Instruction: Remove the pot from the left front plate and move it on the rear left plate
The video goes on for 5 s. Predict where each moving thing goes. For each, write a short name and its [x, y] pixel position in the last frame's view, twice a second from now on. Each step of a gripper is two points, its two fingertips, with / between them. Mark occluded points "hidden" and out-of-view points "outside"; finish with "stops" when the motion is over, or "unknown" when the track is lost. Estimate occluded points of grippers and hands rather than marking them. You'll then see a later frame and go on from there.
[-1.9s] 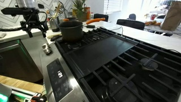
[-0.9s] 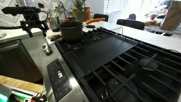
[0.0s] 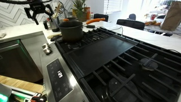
dark pot with orange handle: [72, 31] [72, 31] [72, 31] [72, 31] [75, 30] [82, 24] [96, 17] [107, 16] [111, 17] [117, 23] [134, 27]
gripper: [52, 22]/[39, 25] [60, 20]/[48, 24] [63, 26]/[54, 28] [63, 31]/[61, 31] [63, 29]/[63, 29] [69, 23]/[68, 23] [80, 15]/[79, 15] [92, 13]/[91, 13] [93, 13]/[93, 13] [97, 20]/[96, 20] [111, 22]/[110, 22]

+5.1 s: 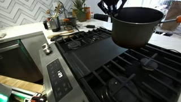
dark pot with orange handle: [137, 27] [149, 35] [154, 43] [159, 48] [161, 49] [160, 51] stops
gripper: [114, 22]/[113, 22] [125, 30]/[124, 30] [130, 36]/[129, 36] [136, 40]/[135, 40] [137, 42]/[136, 42] [143, 38]/[136, 38] [143, 29]/[126, 30] [131, 15]/[113, 17] [112, 16]/[99, 15] [102, 17]/[93, 16] [92, 18]/[84, 16]

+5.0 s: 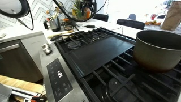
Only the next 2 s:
gripper: [92, 18]/[84, 16] [88, 18]/[80, 16] [86, 17]/[78, 16] [74, 15]/[66, 16] [67, 14]/[59, 16]

